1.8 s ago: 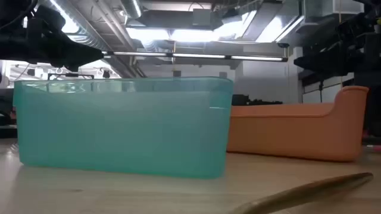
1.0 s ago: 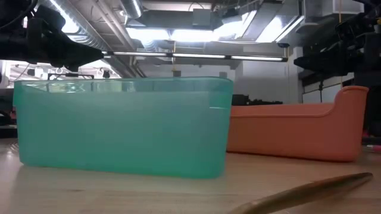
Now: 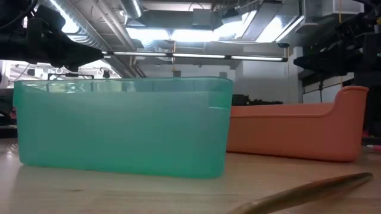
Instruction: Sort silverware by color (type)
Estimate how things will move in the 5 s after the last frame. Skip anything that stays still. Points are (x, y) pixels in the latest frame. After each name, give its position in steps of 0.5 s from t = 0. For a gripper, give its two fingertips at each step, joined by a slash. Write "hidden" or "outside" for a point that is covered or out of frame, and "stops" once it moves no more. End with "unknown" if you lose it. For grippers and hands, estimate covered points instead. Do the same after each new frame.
robot's right gripper: (296, 63)/(294, 64) (296, 59)/(294, 62) (293, 60)/(292, 67) (294, 55)/(291, 71) (294, 40)/(291, 58) (294, 34)/(296, 50) (291, 37)/(294, 49) (306, 43)/(303, 61) (346, 36)/(325, 60) outside outside

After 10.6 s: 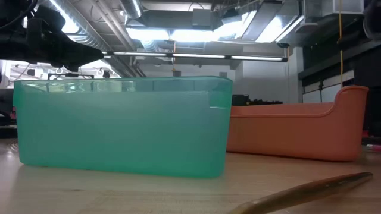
copper fork: hidden hidden (324, 39) (269, 56) (242, 61) (239, 56) (257, 61) (272, 80) (273, 100) (268, 105) hidden
robot's right gripper: outside outside (334, 57)/(333, 57) (275, 73)/(274, 73) (247, 76)/(247, 76) (243, 64)/(243, 64) (269, 68)/(269, 68) (280, 93)/(280, 93) (289, 118)/(289, 118) (282, 122)/(282, 123) (283, 126)/(283, 128)

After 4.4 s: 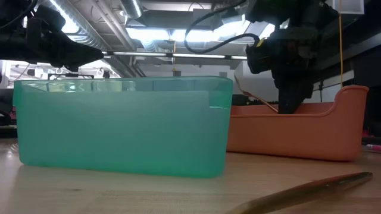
robot's right gripper: (282, 121)/(282, 121) (283, 126)/(284, 128) (283, 126)/(283, 128) (274, 115)/(275, 117) (300, 45)/(297, 51) outside outside outside outside outside outside

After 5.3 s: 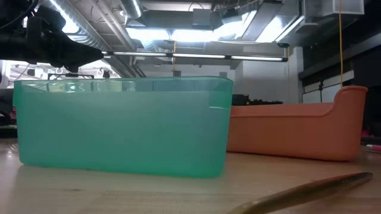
silver fork: hidden hidden hidden hidden (323, 6) (242, 8) (216, 8) (203, 7) (190, 6) stops
robot's left gripper: (103, 55)/(101, 53) (103, 55)/(101, 53) (103, 55)/(101, 53) (103, 55)/(101, 53) (103, 55)/(101, 53) (104, 48)/(102, 45) (100, 25)/(97, 20) (96, 4)/outside outside outside outside
robot's right gripper: outside outside outside outside (338, 9)/(338, 9) outside outside outside outside outside outside

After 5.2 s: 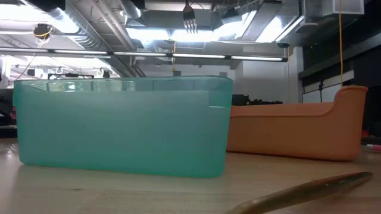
translucent teal bin: (123, 127) (123, 127) (123, 127) (123, 127) (123, 127) (123, 127) (123, 127) (123, 127) (120, 126) (112, 126) (90, 125)
silver fork: (188, 6) (187, 5) (179, 3) (171, 4) (170, 6) (169, 6) (166, 10) (157, 28) (148, 46) (140, 64) hidden
robot's left gripper: outside outside outside outside outside outside outside outside (176, 23)/(176, 23) (160, 58)/(160, 57) (154, 116)/(153, 116)
robot's right gripper: outside outside outside outside outside outside outside/(193, 1) (248, 24)/(245, 28) stops

